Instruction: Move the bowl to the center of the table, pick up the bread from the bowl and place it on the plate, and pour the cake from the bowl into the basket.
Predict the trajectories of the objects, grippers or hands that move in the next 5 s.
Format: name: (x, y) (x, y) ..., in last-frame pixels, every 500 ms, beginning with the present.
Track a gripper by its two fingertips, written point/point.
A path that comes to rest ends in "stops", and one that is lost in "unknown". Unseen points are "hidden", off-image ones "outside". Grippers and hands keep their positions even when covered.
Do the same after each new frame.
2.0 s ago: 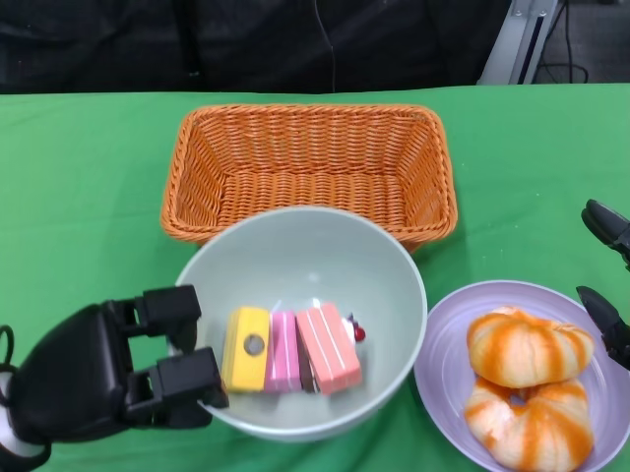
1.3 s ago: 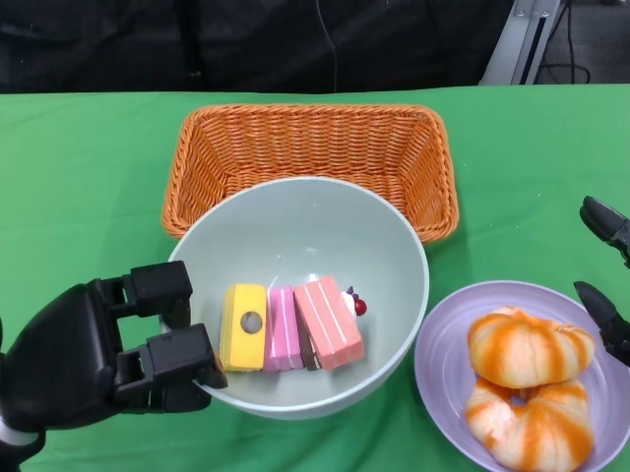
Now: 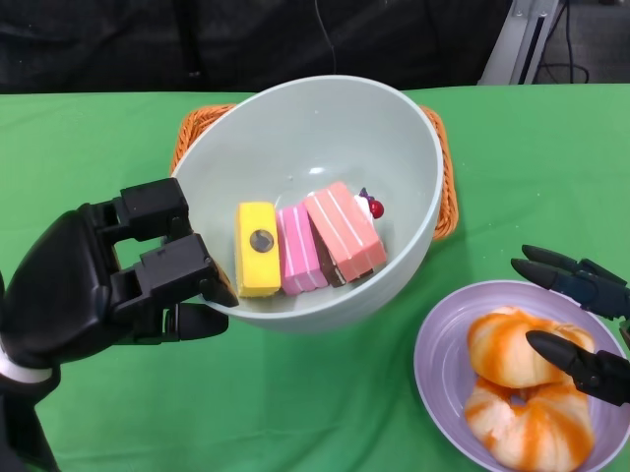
pale blue bowl: (306, 204) (308, 180) (311, 157) (303, 145) (308, 141) (341, 132) (337, 111) (326, 93) (334, 90) (336, 81) (334, 78)
yellow cake slice: (257, 249) (266, 227) (275, 206) (270, 192) (273, 191) (300, 188) hidden hidden hidden hidden hidden
bright pink cake slice: (299, 249) (306, 227) (313, 205) (306, 191) (310, 190) hidden hidden hidden hidden hidden hidden
salmon cake slice with cherry: (345, 231) (347, 201) (349, 170) (342, 156) (345, 153) (368, 144) hidden hidden hidden hidden hidden
brown chocolate cake slice: (332, 250) (334, 223) (335, 196) (329, 182) (332, 179) hidden hidden hidden hidden hidden hidden
left black robot gripper: (226, 321)/(235, 303) (247, 296)/(255, 268) (268, 272)/(275, 234) (265, 258)/(274, 217) (271, 257)/(275, 216) (295, 245)/(285, 195) (300, 218)/(286, 160) (302, 192)/(284, 132) (313, 178)/(293, 117) (314, 149)/(293, 96) (311, 120)/(284, 75)
right black robot gripper: (527, 335)/(511, 262) (519, 337)/(505, 263) (512, 339)/(499, 265) (498, 321)/(488, 303) (497, 330)/(487, 332) (491, 340)/(481, 344) (487, 342)/(476, 346) (485, 343)/(472, 347) (483, 343)/(469, 348) stops

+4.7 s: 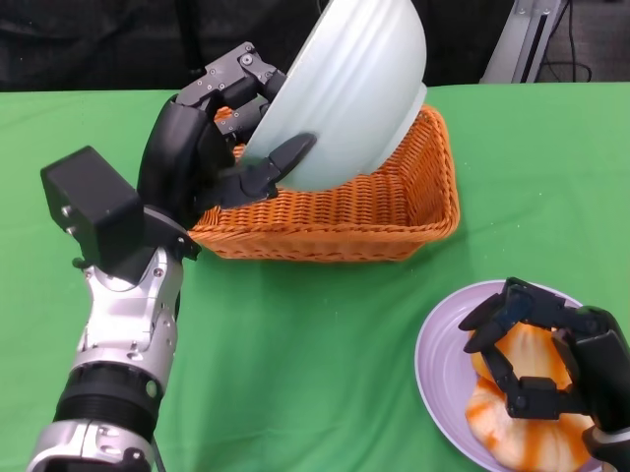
pale blue bowl: (337, 77) (333, 81) (330, 87) (317, 91) (305, 99) (303, 100) (313, 96) (323, 91) (326, 76) (323, 66) (313, 34)
salmon cake slice with cherry: hidden hidden (244, 197) (245, 214) stops
brown chocolate cake slice: hidden hidden hidden hidden hidden (266, 199) (274, 201) (294, 207) stops
left black robot gripper: (315, 138)/(292, 88) (308, 112)/(280, 71) (299, 102)/(273, 72) (286, 97)/(260, 80) (273, 96)/(248, 89) (269, 94)/(245, 94) (272, 89)/(249, 91) (270, 84)/(252, 89) (263, 68)/(246, 77) (263, 73)/(243, 68) (277, 79)/(244, 35)

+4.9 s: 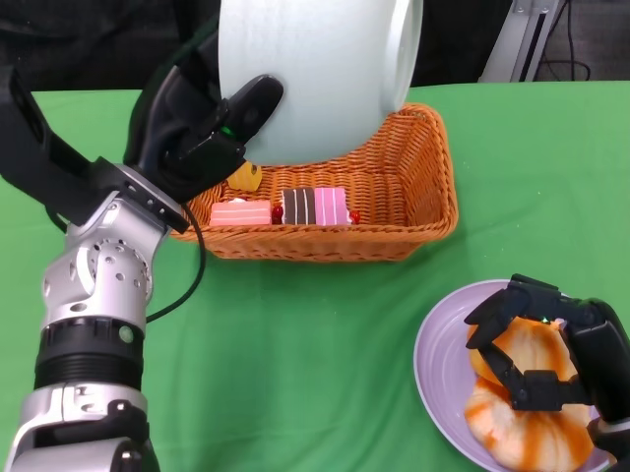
pale blue bowl: (317, 39) (295, 14) (303, 8) (316, 40) (274, 111) (250, 206) (236, 281) (238, 332) (247, 357) (270, 361) (287, 357)
left black robot gripper: (279, 82)/(246, 39) (272, 71)/(237, 16) (277, 98)/(245, 32) (270, 176)/(249, 134) (237, 258)/(219, 232) (195, 345)/(187, 320) (163, 396)/(174, 377) (150, 441)/(163, 427) (150, 468)/(164, 455) (173, 463)/(189, 451) (198, 433)/(216, 429)
right black robot gripper: (479, 343)/(468, 345) (485, 338)/(471, 341) (491, 326)/(474, 330) (491, 321)/(475, 325) (490, 318)/(474, 322) (493, 314)/(478, 317) (496, 312)/(480, 315) (497, 311)/(480, 313) (499, 314)/(480, 316) (499, 319)/(480, 321) (495, 321)/(477, 322)

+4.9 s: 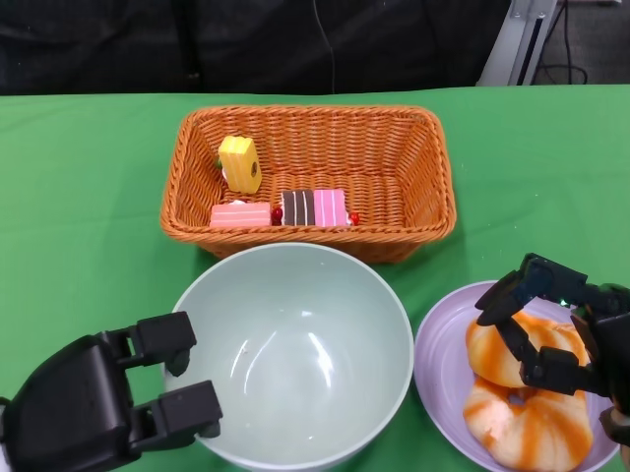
pale blue bowl: (288, 359) (282, 350) stops
left black robot gripper: (198, 436)/(216, 432) (198, 425)/(218, 418) (197, 429)/(232, 409) (197, 437)/(249, 382) (205, 410)/(251, 314) (214, 320)/(234, 254) (209, 260)/(225, 246) (194, 258)/(206, 241) (181, 261)/(192, 242) (180, 265)/(190, 247) (184, 270)/(194, 253)
right black robot gripper: (495, 321)/(477, 323) (494, 321)/(477, 322) (495, 321)/(479, 323) (495, 322)/(479, 324) (497, 321)/(480, 322) (502, 315)/(486, 316) (503, 303)/(488, 302) (498, 295)/(476, 293) (494, 289)/(472, 290) (497, 284)/(476, 285) (502, 276)/(481, 278)

